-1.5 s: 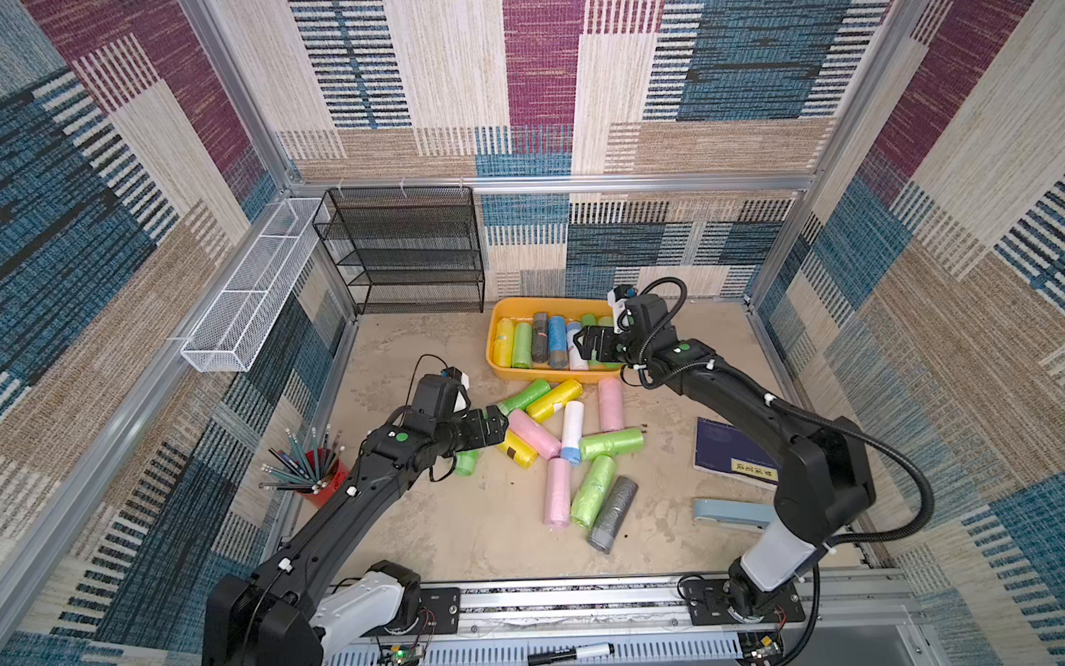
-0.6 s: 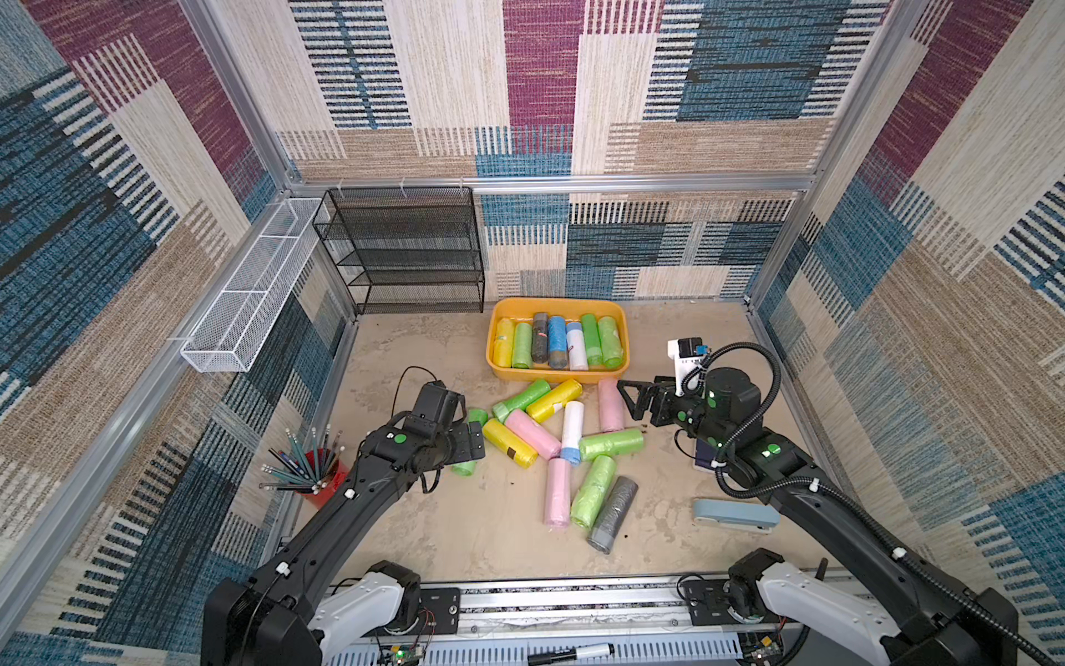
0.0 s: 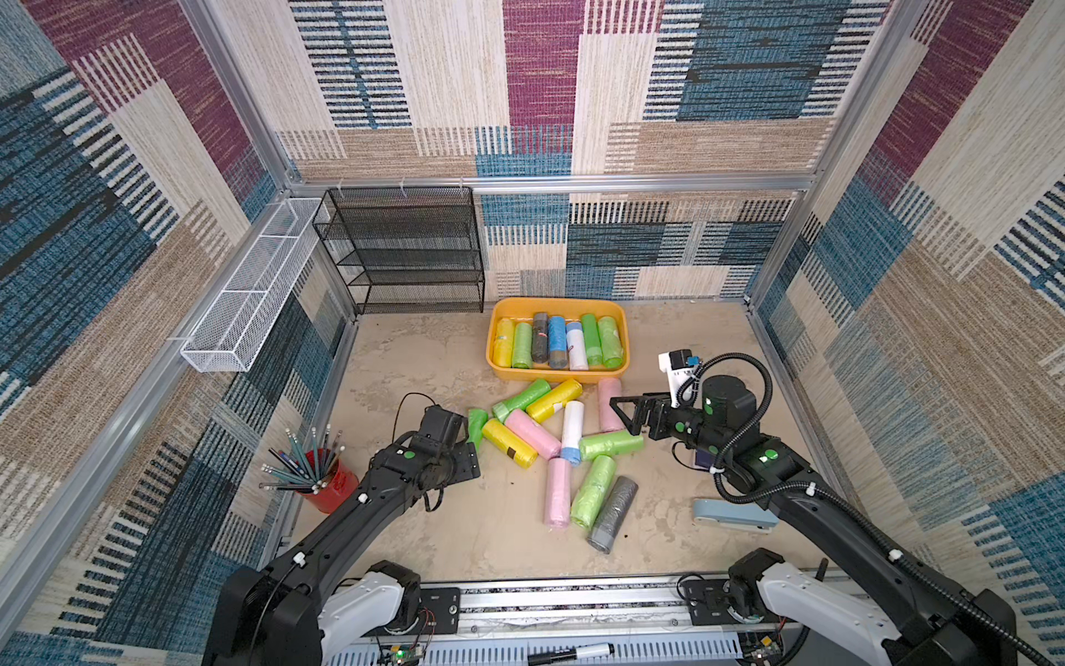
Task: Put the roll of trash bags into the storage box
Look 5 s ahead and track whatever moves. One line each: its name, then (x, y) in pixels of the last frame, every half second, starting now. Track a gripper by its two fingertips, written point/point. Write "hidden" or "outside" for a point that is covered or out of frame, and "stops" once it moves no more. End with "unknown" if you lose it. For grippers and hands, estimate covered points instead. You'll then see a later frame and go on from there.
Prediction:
green trash bag roll: (471, 441) (471, 440) (471, 440) (473, 433) (471, 438) (478, 422) (487, 404) (494, 389) (500, 382) (511, 369) (522, 356)
robot's left gripper: (440, 471)/(474, 462) (444, 457)/(472, 450) (457, 452)/(478, 446) (465, 445)/(477, 442) (463, 450)/(476, 447) (470, 444)/(482, 440) (485, 412)/(497, 408) (491, 401)/(503, 397) (496, 392)/(508, 389) (511, 378)/(523, 374) (520, 365)/(531, 362)
robot's right gripper: (611, 401)/(641, 397) (610, 402)/(639, 402) (612, 406)/(642, 409) (614, 412)/(645, 417) (616, 416)/(646, 422) (614, 416)/(644, 423) (617, 415)/(646, 421) (615, 417)/(643, 424) (615, 422)/(644, 428) stops

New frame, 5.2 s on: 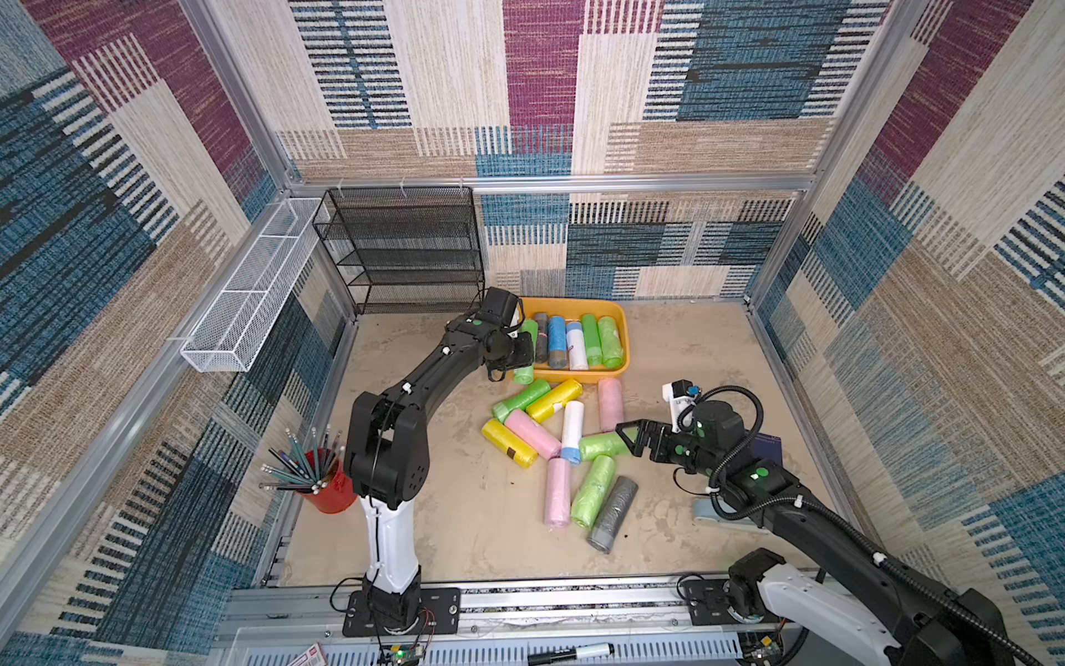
robot's left gripper: (522, 360)/(533, 358) (522, 350)/(533, 349) (512, 346)/(523, 345) (510, 340)/(521, 339) (502, 339)/(530, 334) (512, 356)/(552, 354) (505, 407)/(547, 406) (483, 439)/(524, 434) stops
robot's right gripper: (617, 428)/(648, 432) (617, 429)/(648, 433) (615, 432)/(647, 436) (612, 434)/(644, 440) (612, 431)/(642, 436) (617, 439)/(644, 445) (621, 447)/(648, 452) (620, 461)/(645, 469) (622, 469)/(648, 481) (618, 491)/(646, 504) (616, 499)/(638, 512)

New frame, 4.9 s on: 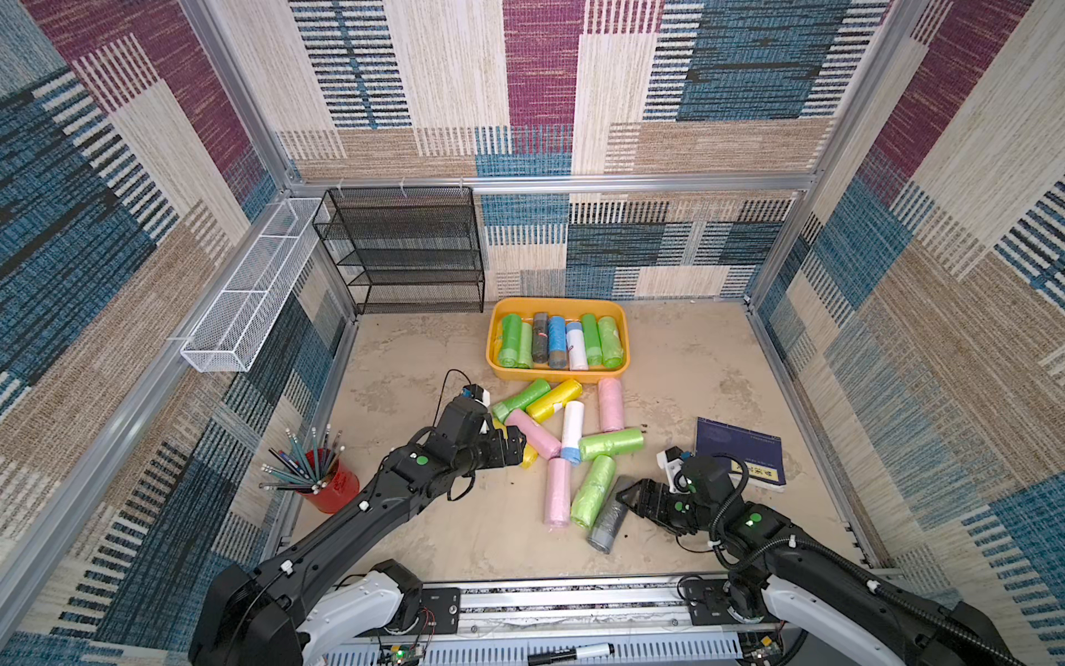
robot's right gripper: (616, 498)/(641, 512) (609, 506)/(630, 518) (605, 520)/(624, 530) (598, 519)/(618, 528) (600, 517)/(619, 523) (608, 513)/(633, 520) (613, 517)/(637, 521) (611, 521)/(636, 525) (604, 520)/(629, 525) stops

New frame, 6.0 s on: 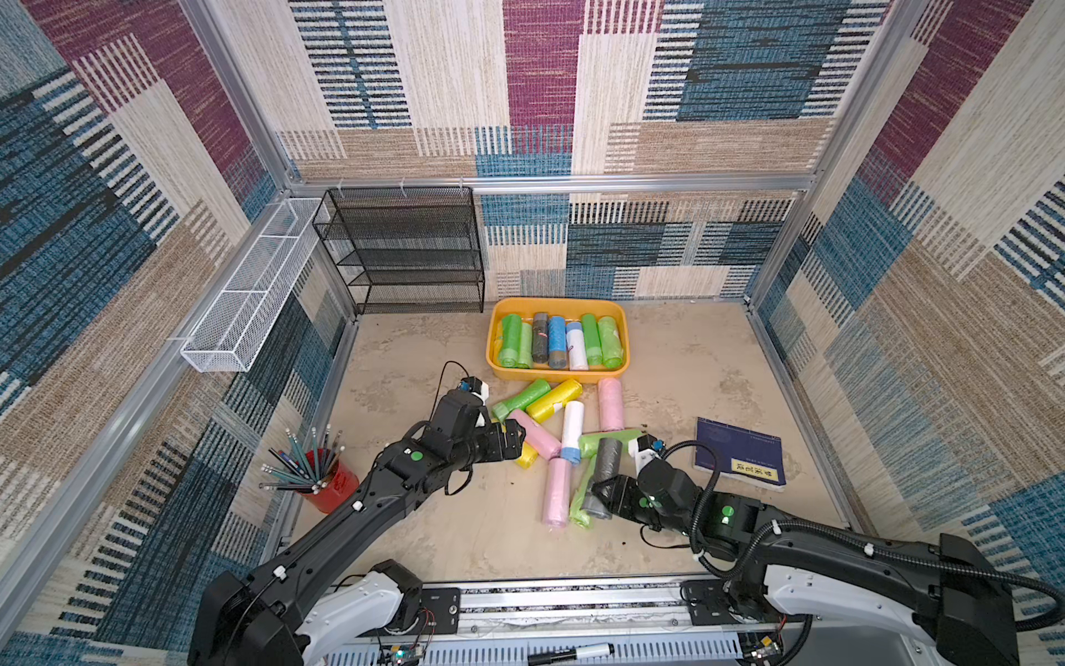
gray trash bag roll: (602, 478) (580, 437) (561, 378) (548, 334) (541, 332) (538, 334) stops
robot's left gripper: (483, 436)/(524, 432) (471, 424)/(514, 420) (470, 407)/(515, 405) (467, 399)/(513, 398) (456, 399)/(502, 396) (455, 401)/(502, 400) (458, 401)/(505, 401) (460, 402)/(507, 402) (462, 405)/(509, 407) (464, 421)/(509, 421) (461, 431)/(504, 425)
robot's right gripper: (594, 488)/(605, 493) (572, 452)/(584, 456) (550, 385)/(561, 389) (535, 332)/(547, 333) (532, 331)/(544, 330) (530, 341)/(542, 341) (518, 339)/(542, 341) (519, 329)/(552, 332) (550, 342)/(584, 345) (594, 380)/(628, 382) (614, 391)/(648, 390)

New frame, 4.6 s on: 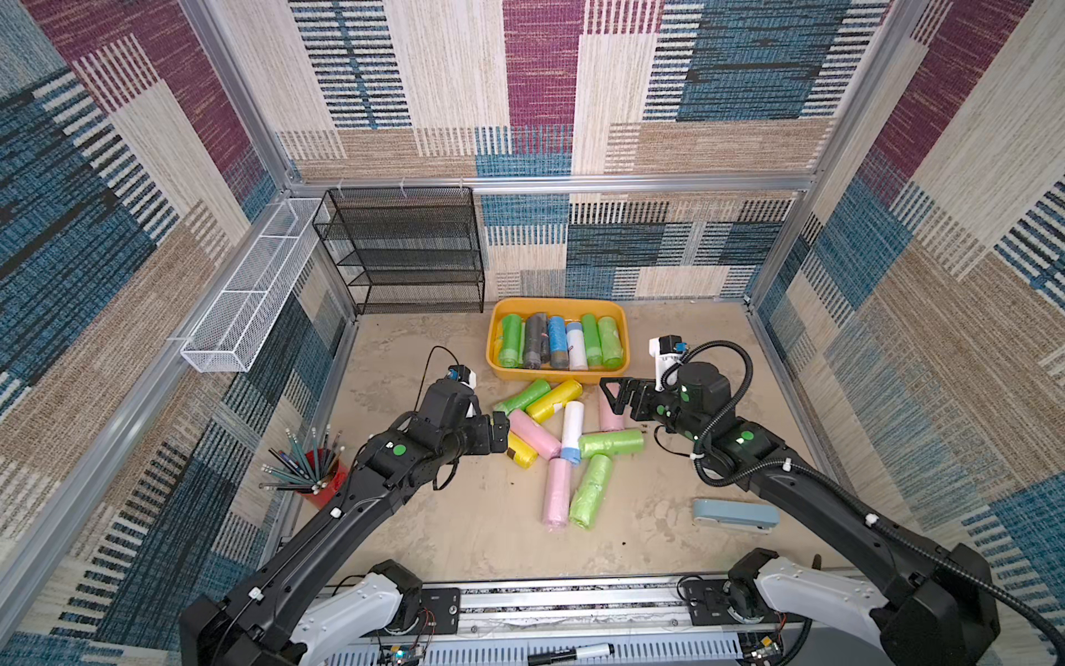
robot's left gripper: (463, 425)/(508, 423) (461, 433)/(504, 426) (478, 444)/(516, 437) (519, 461)/(550, 457) (534, 478)/(563, 476) (543, 486)/(569, 485) (547, 488)/(569, 489) (549, 490)/(570, 492) (547, 488)/(565, 490) (545, 480)/(561, 482) (547, 468)/(563, 470)
robot's right gripper: (601, 382)/(636, 383) (616, 394)/(649, 393) (619, 403)/(650, 403) (615, 411)/(645, 410) (615, 412)/(643, 411) (614, 414)/(643, 415) stops

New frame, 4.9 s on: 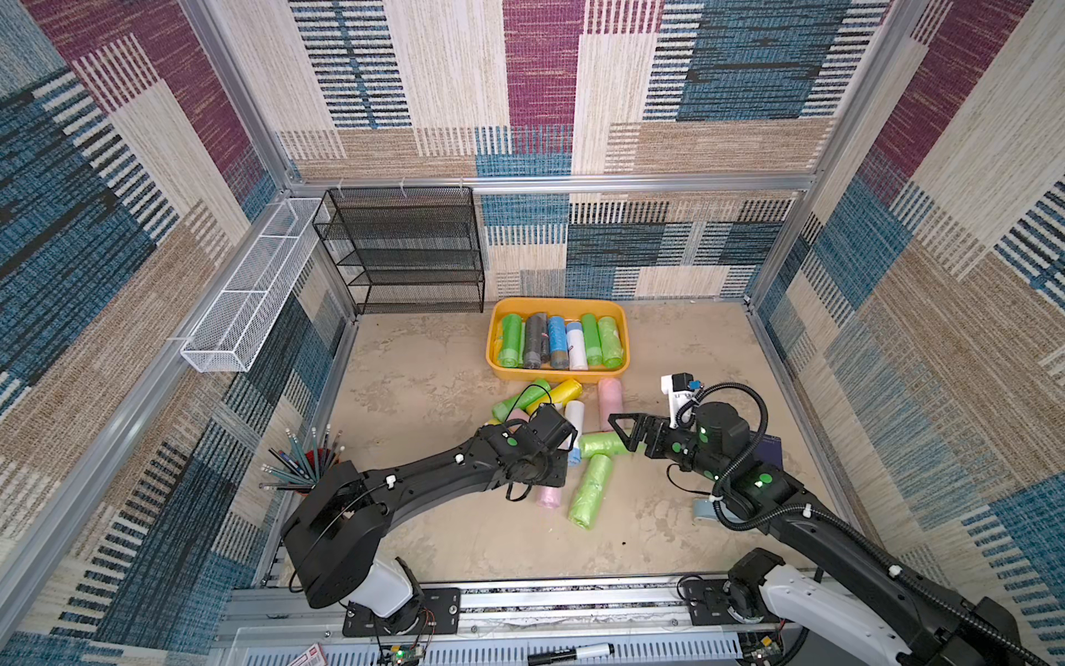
pink trash bag roll: (551, 475) (553, 462) (555, 434) (557, 395) (559, 356) (556, 346) stops
robot's left gripper: (546, 469)/(562, 472) (546, 462)/(562, 464) (546, 437)/(562, 439) (539, 383)/(556, 383) (552, 349)/(567, 349) (547, 339)/(561, 339) (540, 329)/(560, 328) (535, 327)/(557, 326) (510, 356)/(546, 353) (501, 374)/(538, 370) (499, 381)/(535, 379)
robot's right gripper: (609, 418)/(638, 421) (610, 420)/(638, 424) (608, 423)/(635, 428) (611, 421)/(638, 426) (614, 421)/(642, 428) (616, 422)/(647, 431) (612, 425)/(647, 436) (598, 436)/(632, 445) (605, 446)/(639, 459) (598, 455)/(632, 468) (593, 472)/(622, 485)

